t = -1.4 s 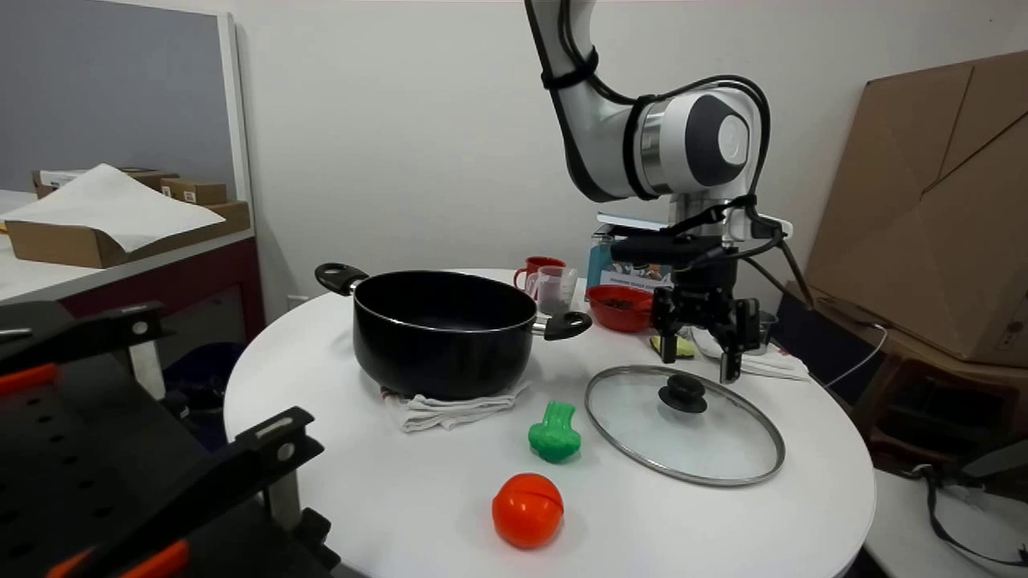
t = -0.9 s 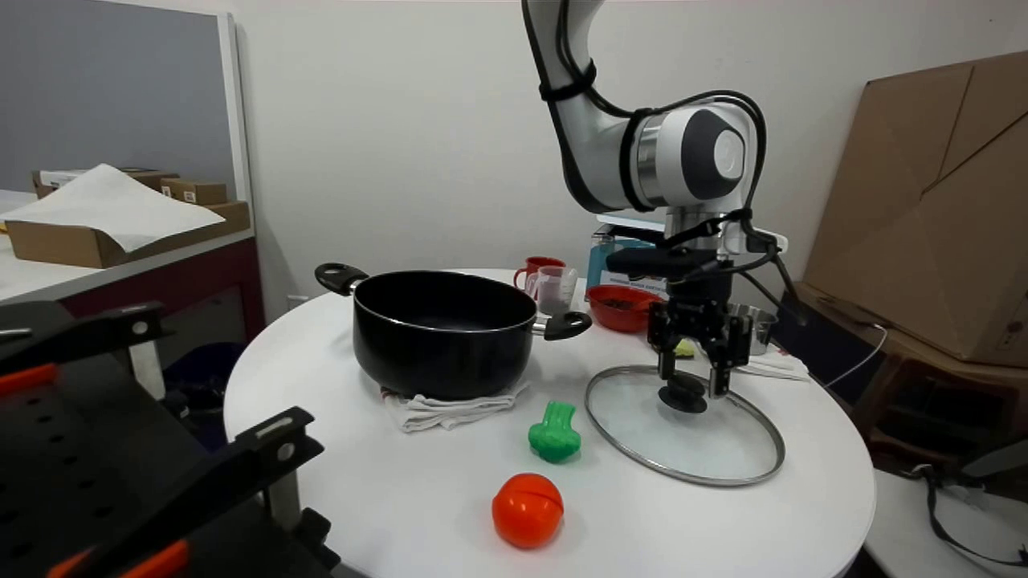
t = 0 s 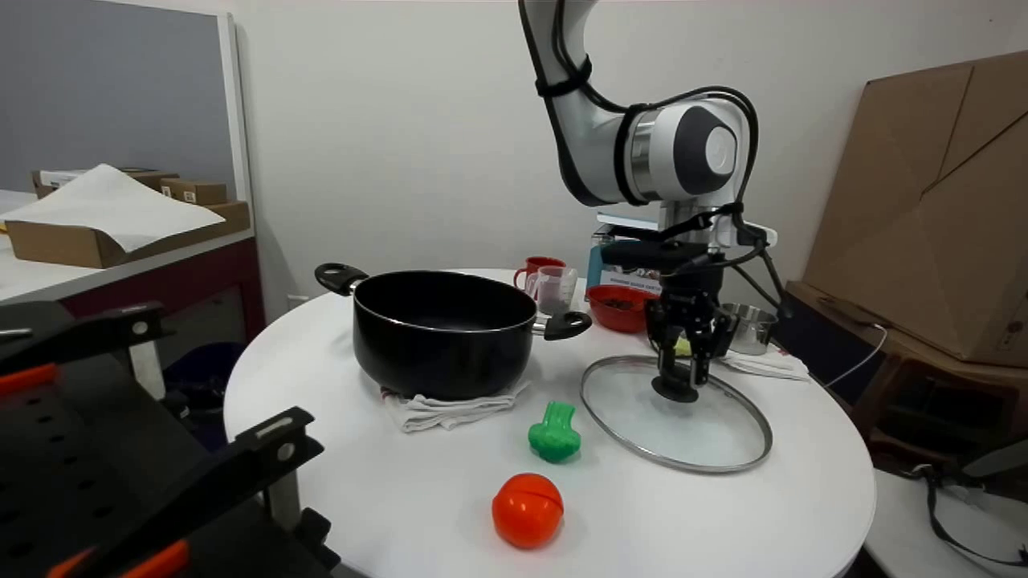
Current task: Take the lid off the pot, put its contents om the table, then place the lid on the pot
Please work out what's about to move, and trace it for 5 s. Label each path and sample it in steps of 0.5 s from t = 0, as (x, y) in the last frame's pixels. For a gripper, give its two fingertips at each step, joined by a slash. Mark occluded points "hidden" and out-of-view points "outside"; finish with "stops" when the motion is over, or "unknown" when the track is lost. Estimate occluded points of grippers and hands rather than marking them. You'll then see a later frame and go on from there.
glass lid with black knob: (676, 411) (694, 356) (716, 260) (656, 194) (569, 211) (504, 237) (470, 240) (452, 247) (438, 255) (445, 264) (447, 268)
gripper: (695, 386)/(669, 376) (713, 337)/(686, 329) (739, 232)/(710, 229) (677, 162)/(650, 165) (590, 186)/(562, 192) (531, 211)/(501, 219) (493, 212)/(461, 221) (469, 217)/(437, 226) (468, 229)/(436, 237) (474, 238)/(443, 245) (474, 242)/(445, 249)

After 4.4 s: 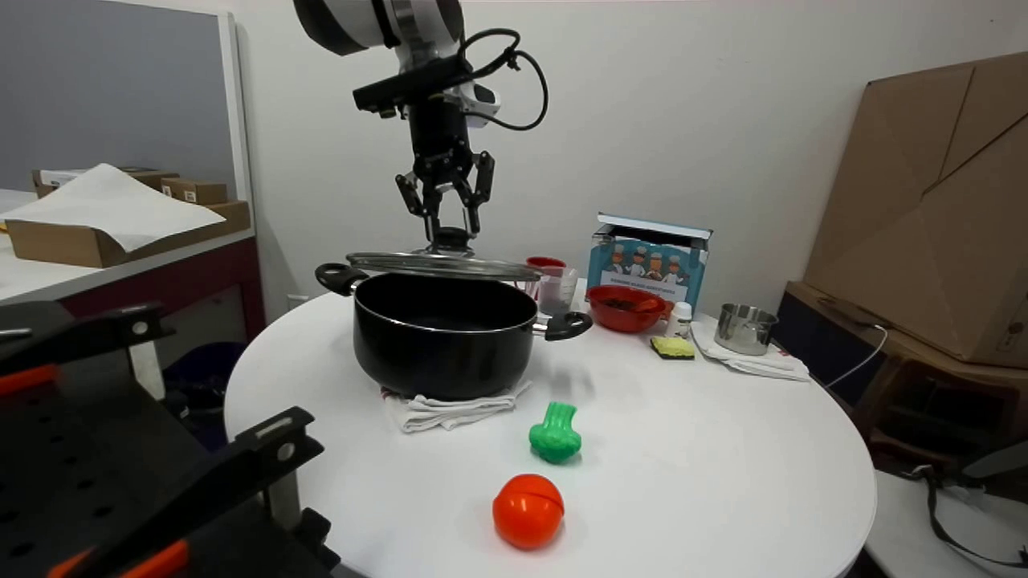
glass lid with black knob: (445, 263) (446, 268) (447, 269) (448, 275) (450, 283) (453, 288) (457, 289) (461, 290) (466, 292) stops
black two-handled pot: (445, 332) (445, 332) (445, 330) (446, 327) (447, 324) (451, 323) (456, 324) (461, 326) (466, 328) stops
folded white towel with red trim: (453, 401) (453, 401) (453, 400) (453, 396) (454, 389) (457, 386) (461, 388) (466, 390) (471, 392) stops
gripper: (473, 237)/(442, 244) (474, 241)/(444, 248) (474, 243)/(445, 250) (474, 247)/(445, 253) (477, 256)/(449, 260) (474, 259)/(446, 260) (473, 260)/(445, 259) (483, 262)/(455, 260) (491, 263)/(463, 262) stops

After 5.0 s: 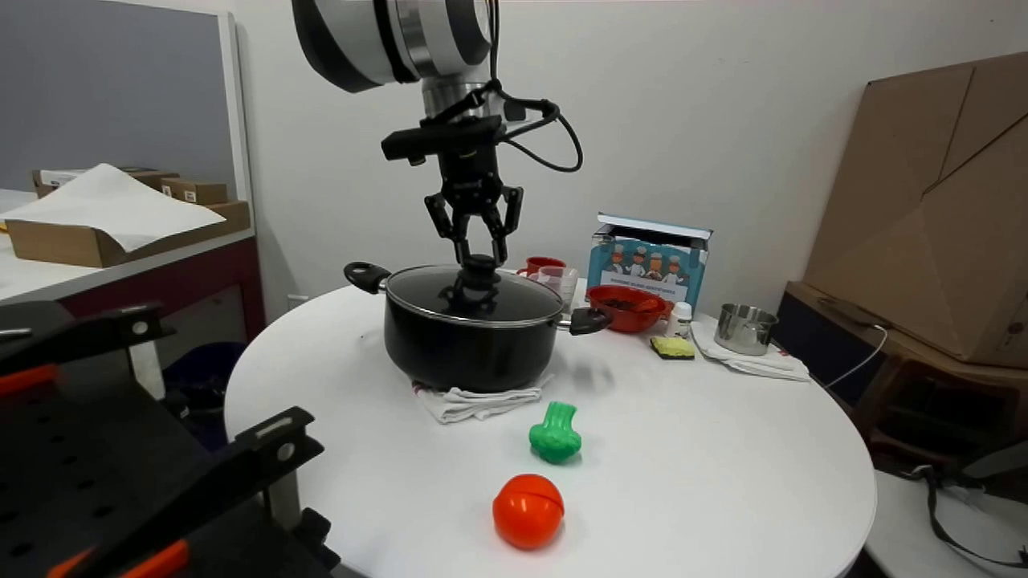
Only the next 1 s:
gripper: (499, 264)/(469, 266) (511, 264)/(455, 266) (504, 231)/(449, 226)

